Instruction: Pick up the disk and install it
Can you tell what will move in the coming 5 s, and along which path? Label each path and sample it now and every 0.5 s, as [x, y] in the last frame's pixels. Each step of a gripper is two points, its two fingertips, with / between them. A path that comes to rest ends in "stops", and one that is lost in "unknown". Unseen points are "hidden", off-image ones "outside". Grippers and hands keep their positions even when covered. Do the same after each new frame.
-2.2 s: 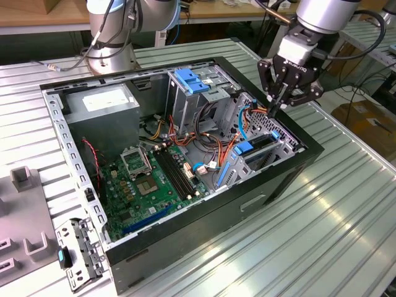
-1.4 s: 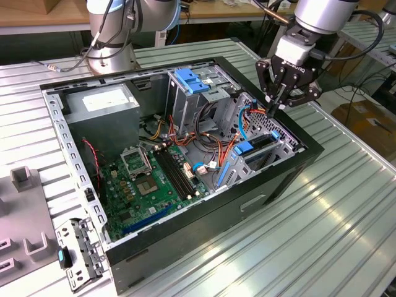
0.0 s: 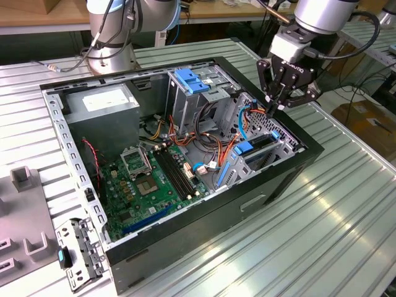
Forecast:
gripper: [270, 111]/[273, 113] [268, 112]/[271, 114] [268, 112]/[270, 114] [268, 113]/[270, 115] [268, 113]/[270, 115] [268, 114]/[271, 116] [269, 117]/[271, 119] [268, 117]/[271, 119] stops

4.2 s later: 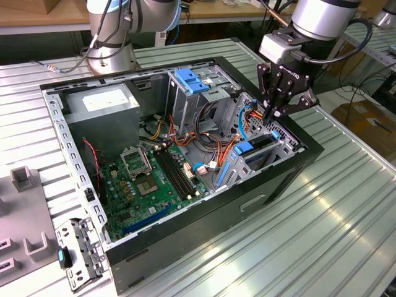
multicoloured SATA power cable: [252, 115] [252, 116] [252, 116] [252, 117] [252, 118] [252, 118] [251, 119] [251, 119] [251, 120] stops
gripper: [268, 117]/[270, 119] [268, 118]/[271, 120] [267, 121]/[269, 123] [267, 121]/[269, 124] [267, 121]/[269, 124] [266, 122]/[269, 124] [266, 122]/[268, 125] [266, 122]/[268, 125] [266, 124]/[268, 127] [266, 127]/[268, 130] [265, 129]/[267, 131]

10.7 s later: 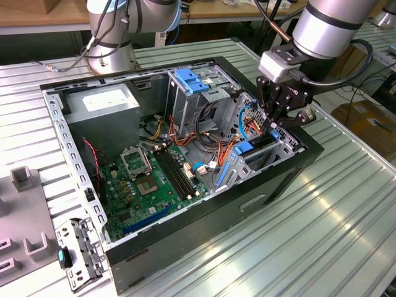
gripper: [267, 129]/[267, 129] [267, 128]/[267, 129] [270, 124]/[270, 124] [268, 121]/[268, 121] [270, 116]/[270, 116] [270, 114]/[270, 115] [270, 114]/[270, 114] [270, 111]/[270, 111] [269, 108]/[269, 108] stops

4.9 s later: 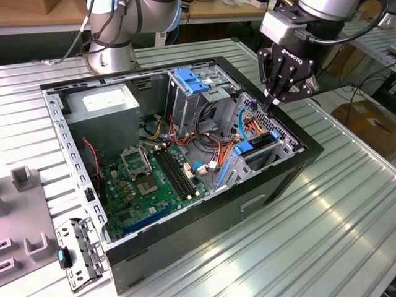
gripper: [268, 108]/[268, 108] [268, 108]/[268, 108] [262, 102]/[262, 102] [257, 99]/[257, 99] [253, 98]/[254, 99] [254, 99]/[254, 99] [252, 98]/[255, 100] [251, 98]/[257, 102] [251, 100]/[257, 103] [251, 104]/[257, 107] [252, 108]/[255, 109]

